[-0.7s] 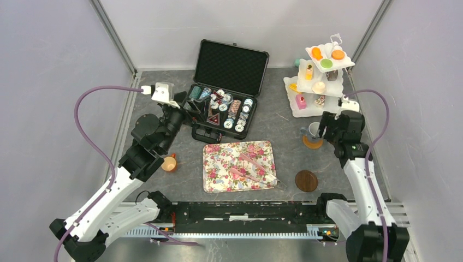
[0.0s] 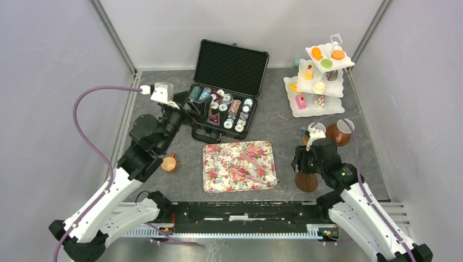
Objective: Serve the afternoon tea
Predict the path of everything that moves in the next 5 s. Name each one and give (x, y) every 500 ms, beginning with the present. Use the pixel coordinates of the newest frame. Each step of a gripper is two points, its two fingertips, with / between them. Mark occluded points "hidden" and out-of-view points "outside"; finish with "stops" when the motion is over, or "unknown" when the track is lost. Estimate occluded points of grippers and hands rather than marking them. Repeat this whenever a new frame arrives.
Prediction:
dark brown round coaster: (306, 181) (306, 181) (306, 181) (297, 167) (289, 152) (288, 148) (287, 143) (287, 142) (287, 142) hidden hidden
small orange cup: (169, 164) (169, 164) (169, 164) (169, 164) (169, 164) (169, 164) (169, 164) (169, 164) (169, 164) (181, 159) (203, 149)
robot's left gripper: (189, 92)/(211, 96) (190, 92)/(212, 97) (190, 92)/(212, 98) (189, 92)/(211, 97) (186, 92)/(208, 96) (184, 91)/(207, 95) (180, 91)/(203, 94) (163, 92)/(187, 91) (160, 93)/(183, 91) (159, 92)/(182, 91) (165, 92)/(189, 91)
robot's right gripper: (291, 163)/(303, 162) (292, 173)/(300, 172) (297, 176)/(302, 175) (292, 168)/(296, 168) (283, 148)/(287, 147) (282, 138)/(286, 137) (269, 124)/(281, 121) (194, 146)/(207, 140) (170, 160)/(183, 155) (177, 161)/(179, 160) (196, 156)/(197, 155)

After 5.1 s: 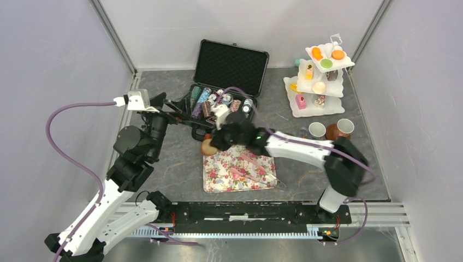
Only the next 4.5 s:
small orange cup: (209, 147) (253, 145) (288, 142) (287, 138) stops
robot's right gripper: (210, 144)/(210, 144) (269, 139)/(270, 138) (288, 136)/(289, 135) (285, 134)/(286, 134) (285, 135)/(286, 134) (286, 134)/(288, 126) (280, 134)/(287, 114) (288, 129)/(308, 117) (309, 123)/(333, 118) (325, 120)/(352, 115)

